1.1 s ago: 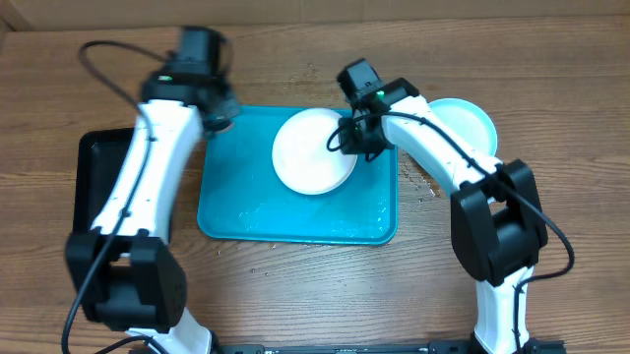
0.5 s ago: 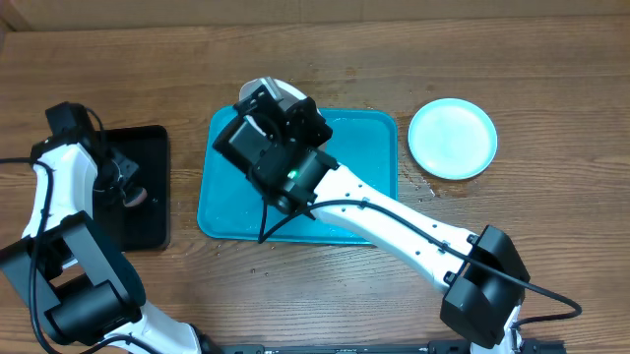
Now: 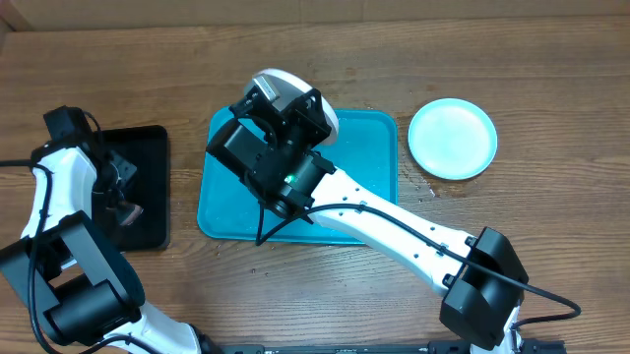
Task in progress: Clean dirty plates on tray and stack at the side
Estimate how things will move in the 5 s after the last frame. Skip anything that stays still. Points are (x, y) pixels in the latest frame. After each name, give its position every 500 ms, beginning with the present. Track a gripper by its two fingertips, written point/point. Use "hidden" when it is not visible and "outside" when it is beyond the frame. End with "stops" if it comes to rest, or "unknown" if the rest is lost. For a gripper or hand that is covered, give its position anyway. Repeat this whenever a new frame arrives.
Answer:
white plate: (295, 108) (321, 101) (445, 120) (453, 128) (453, 134) stops
robot's left gripper: (120, 195)/(127, 187) (112, 184)/(140, 145) stops
robot's right gripper: (322, 96)/(322, 96) (348, 103)/(348, 103) (497, 132)/(497, 132) (472, 146)/(510, 168) (462, 182)/(515, 191) (461, 196)/(514, 205) (451, 195)/(499, 188) (452, 200)/(501, 189) (455, 199)/(505, 196) stops

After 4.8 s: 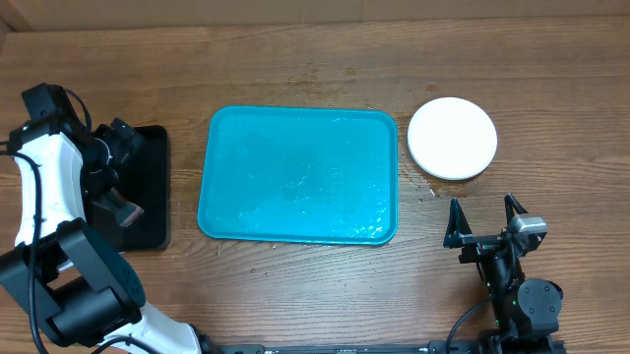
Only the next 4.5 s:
robot's left gripper: (114, 184)/(142, 145) (109, 186)/(138, 147) (81, 173)/(118, 131) (124, 190)/(176, 173) (154, 194)/(207, 188) (165, 212)/(216, 204) stops

